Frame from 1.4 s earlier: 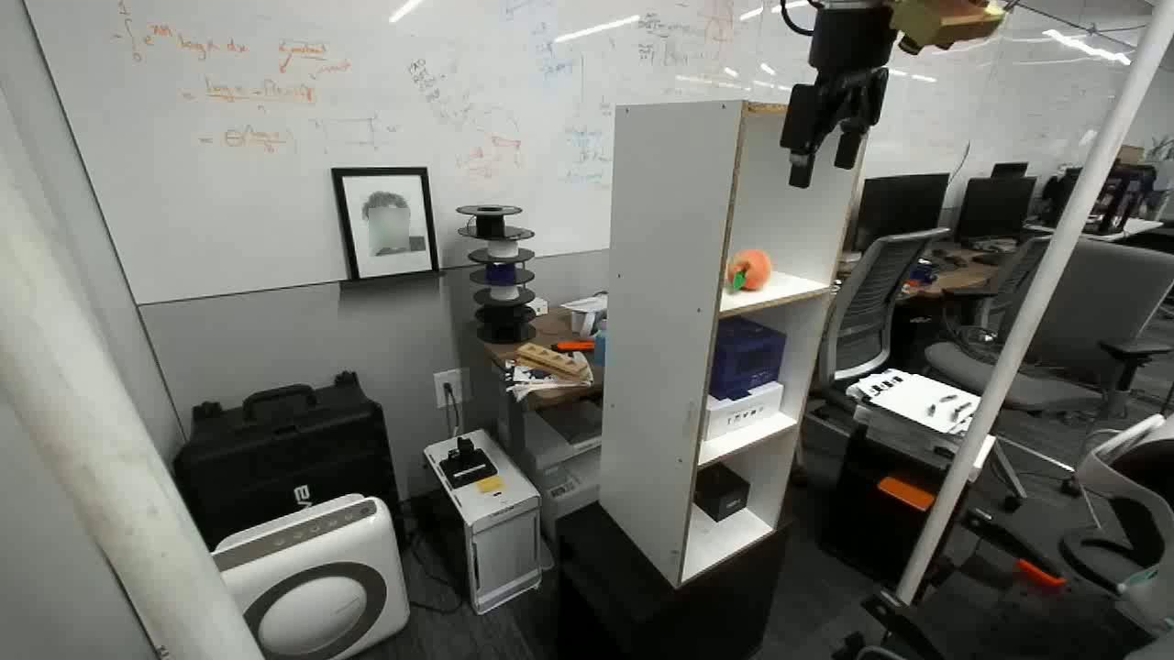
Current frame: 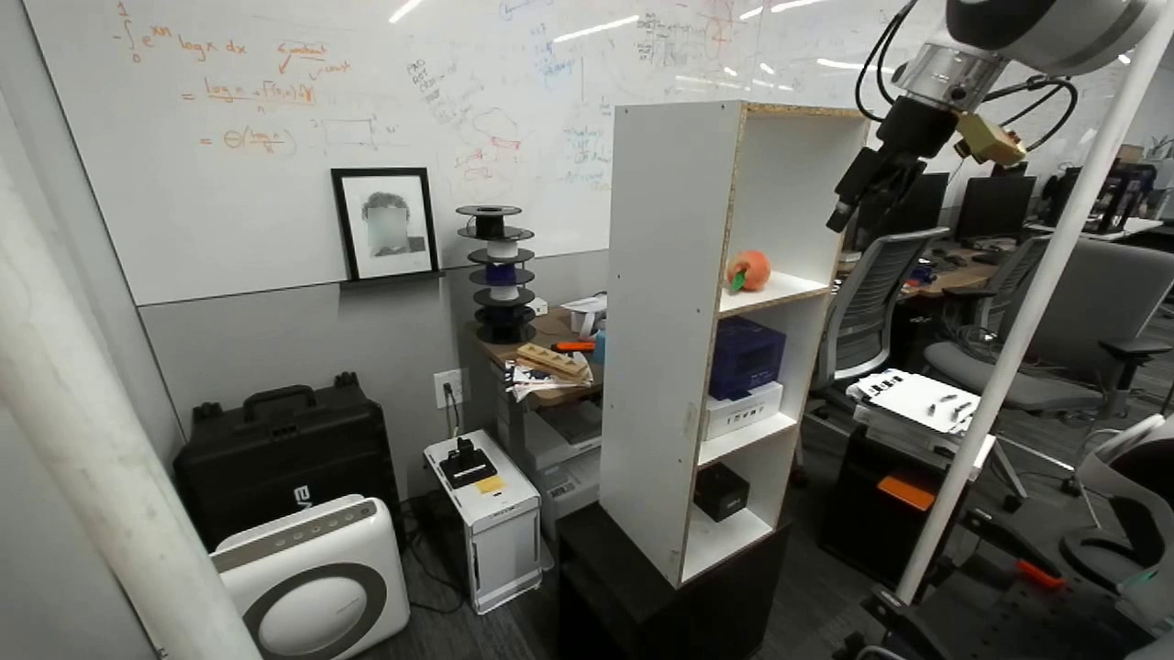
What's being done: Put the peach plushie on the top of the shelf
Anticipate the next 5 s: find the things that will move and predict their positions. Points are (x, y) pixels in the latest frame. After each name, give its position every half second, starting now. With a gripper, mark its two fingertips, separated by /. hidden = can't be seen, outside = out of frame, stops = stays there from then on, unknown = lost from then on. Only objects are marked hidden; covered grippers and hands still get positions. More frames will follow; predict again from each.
peach plushie: (748, 271) (748, 271) (748, 271) (749, 271) (752, 269) (769, 261) (802, 220) (815, 131) (812, 61) (772, 73) (754, 80)
gripper: (864, 231)/(835, 232) (833, 258)/(801, 261) (801, 259)/(765, 261) (781, 260)/(744, 261) (771, 266)/(734, 268) (780, 268)/(749, 270) (830, 238)/(798, 238) (865, 165)/(833, 160) (831, 65)/(792, 54) (791, 84)/(751, 75) (796, 55)/(746, 42)

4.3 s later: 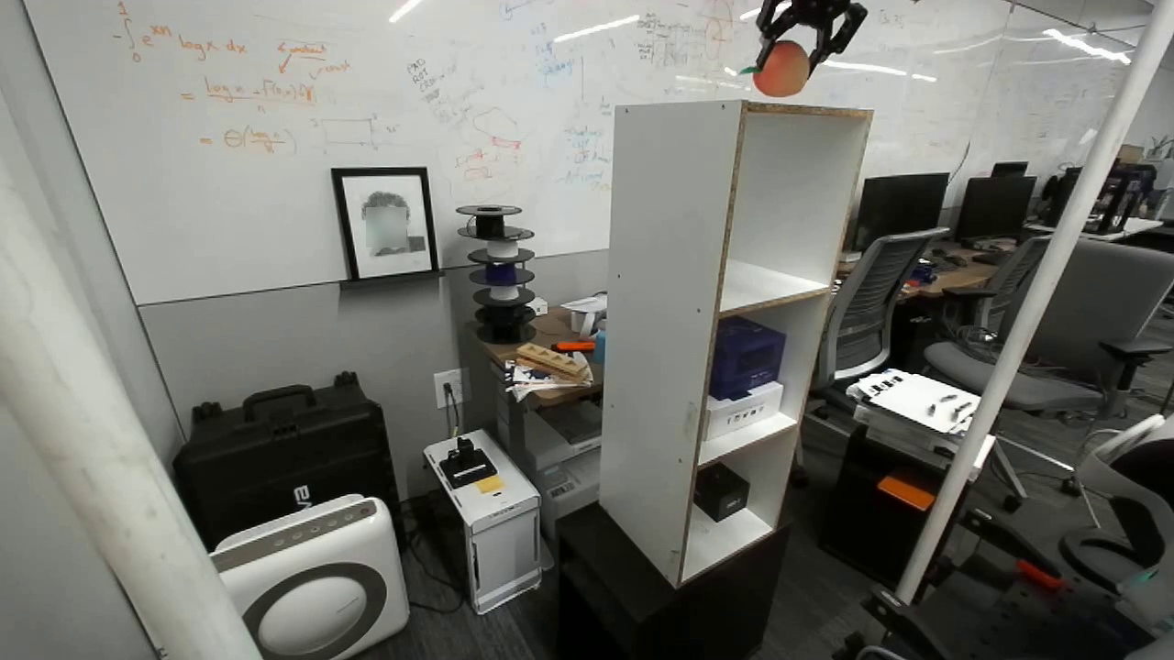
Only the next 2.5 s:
peach plushie: (781, 70) (754, 80) (759, 77) (750, 73) stops
gripper: (802, 79)/(762, 69) (791, 67)/(744, 55) (809, 45)/(758, 34) (840, 44)/(788, 32) (860, 55)/(809, 42) (867, 70)/(818, 58)

